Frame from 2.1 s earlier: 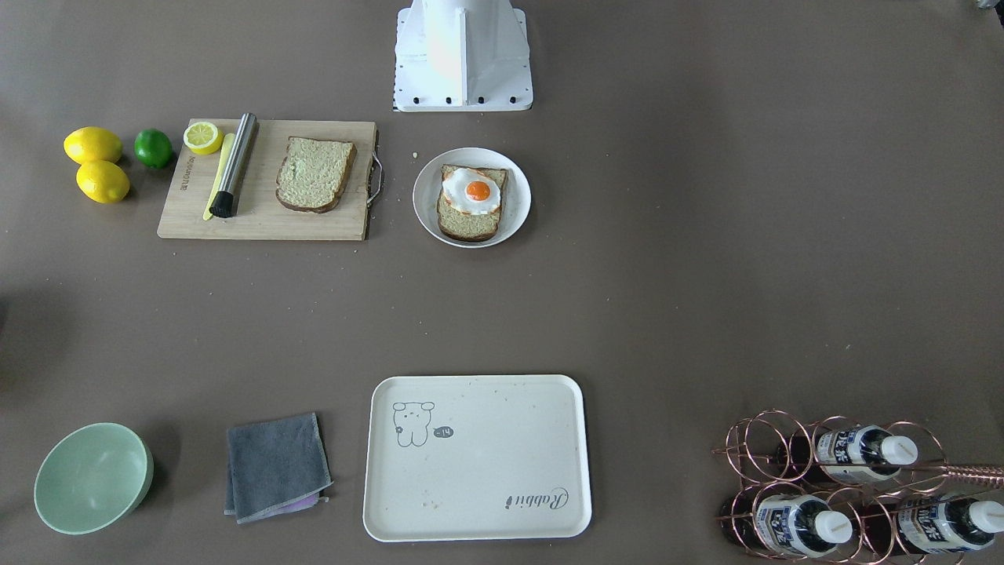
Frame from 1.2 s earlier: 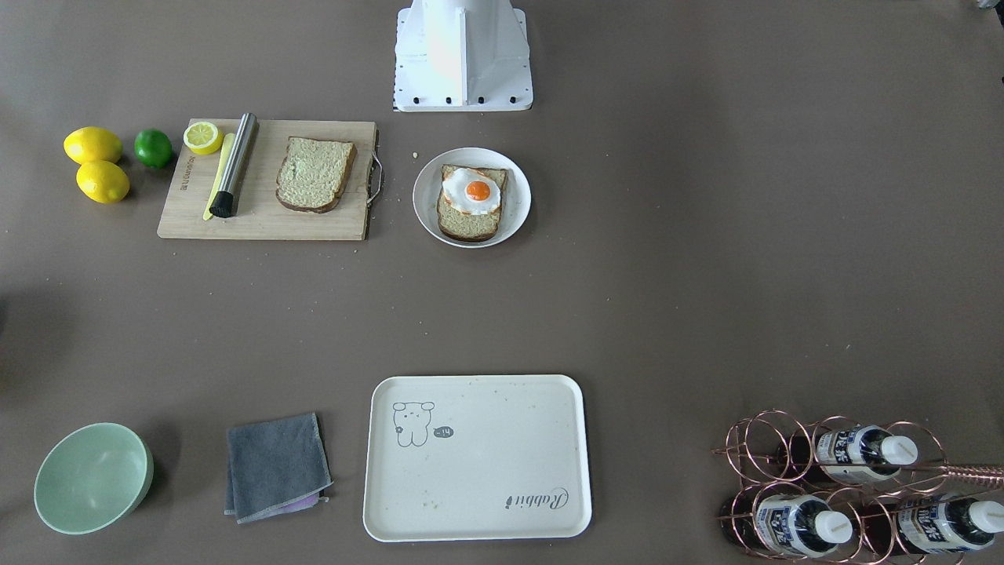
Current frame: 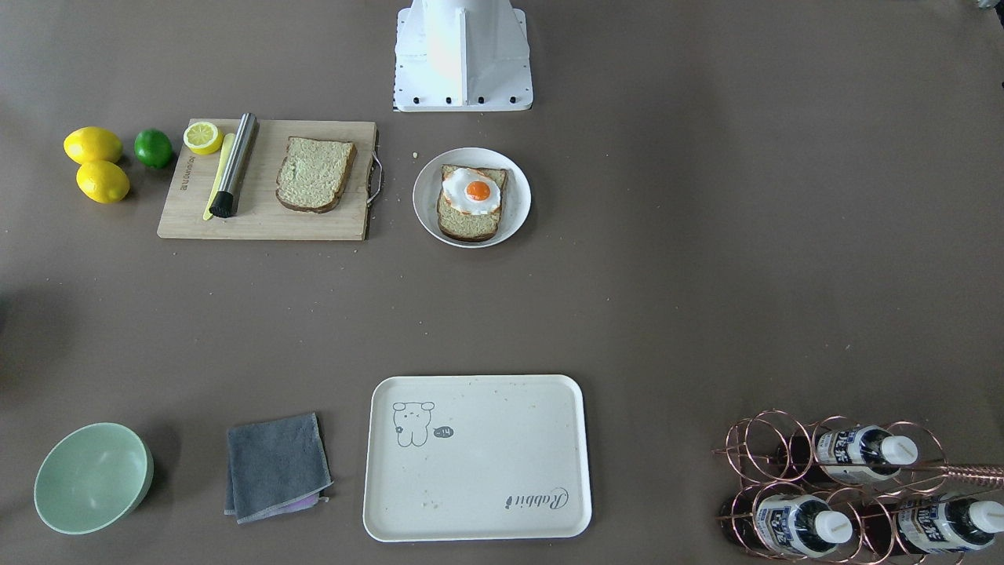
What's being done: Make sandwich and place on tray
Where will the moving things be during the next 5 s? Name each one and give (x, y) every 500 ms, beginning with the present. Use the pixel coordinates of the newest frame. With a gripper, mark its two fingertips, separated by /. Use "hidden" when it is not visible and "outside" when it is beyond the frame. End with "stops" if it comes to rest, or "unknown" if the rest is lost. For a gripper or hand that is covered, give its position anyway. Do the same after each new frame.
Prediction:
robot's right gripper: outside outside outside (27, 207)/outside (155, 193)/(104, 203) (227, 163)/(181, 167) (263, 160)/(220, 165) (285, 169)/(246, 175) (307, 177)/(275, 182) (310, 170)/(288, 174) (301, 168)/(299, 169)

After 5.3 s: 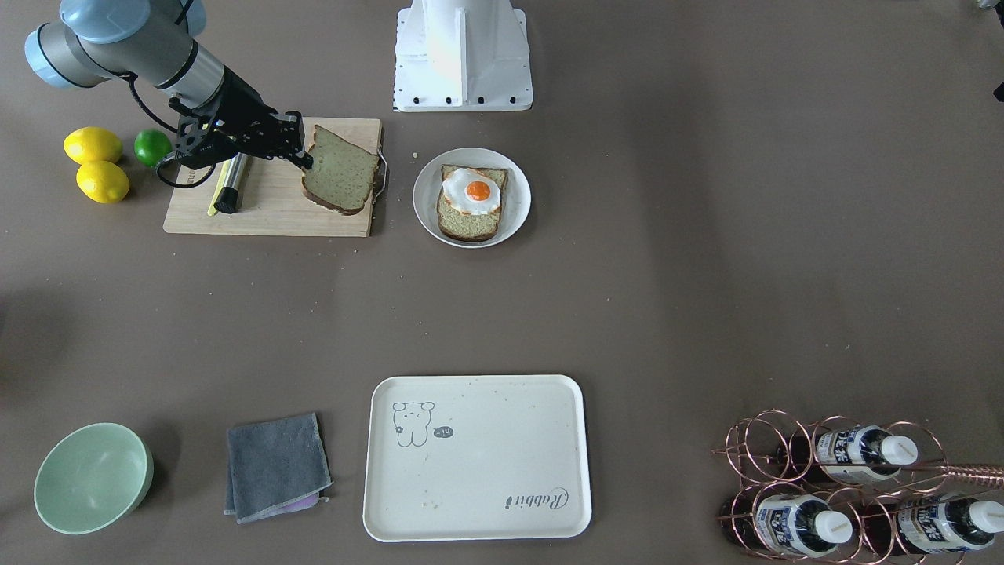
plain bread slice: (340, 169) (429, 163) (477, 167) (479, 182) (480, 187) (480, 187) (479, 187) (479, 187) (476, 186) stops
robot's left gripper: outside/(1002, 94) outside/(1002, 96) outside/(1001, 96) outside/(999, 99) (950, 154)/(898, 141) (741, 179)/(694, 169) (599, 179)/(554, 170) (546, 192)/(515, 187) (542, 200)/(516, 197) (534, 200)/(515, 198) (521, 196)/(520, 196)
robot's right gripper: (312, 165)/(310, 165) (403, 153)/(401, 153) (455, 169)/(453, 169) (449, 188)/(439, 190) (410, 189)/(383, 195) (337, 209)/(295, 215) (247, 229)/(206, 233) (225, 244)/(184, 246) stops

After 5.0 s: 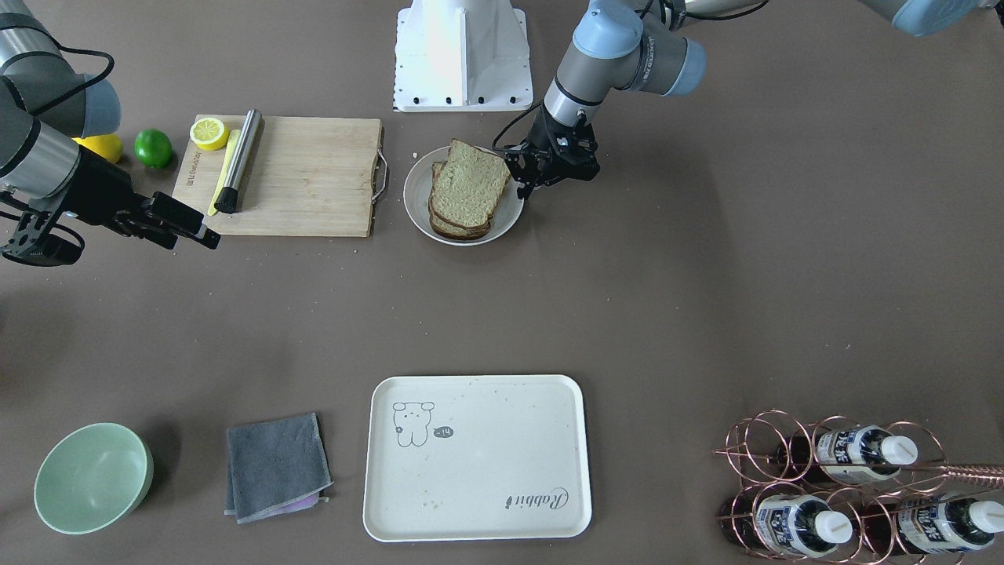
plain bread slice: (469, 185) (471, 270) (473, 355) (476, 424) (483, 449) stops
round white plate: (463, 196) (467, 281) (471, 366) (476, 434) (484, 455) stops
bread slice with fried egg: (463, 199) (466, 285) (470, 372) (474, 440) (481, 458) stops
robot's left gripper: (521, 196)/(520, 196) (532, 218)/(531, 217) (543, 318)/(542, 318) (547, 430)/(546, 430) (573, 443)/(538, 445) (653, 403)/(590, 398) (763, 297)/(694, 284) (910, 217)/(828, 200) outside/(967, 164) outside outside
robot's right gripper: (218, 243)/(178, 244) (215, 237)/(175, 238) (197, 220)/(159, 219) (186, 222)/(148, 219) (173, 220)/(136, 215) (130, 232)/(92, 228) outside outside outside outside outside

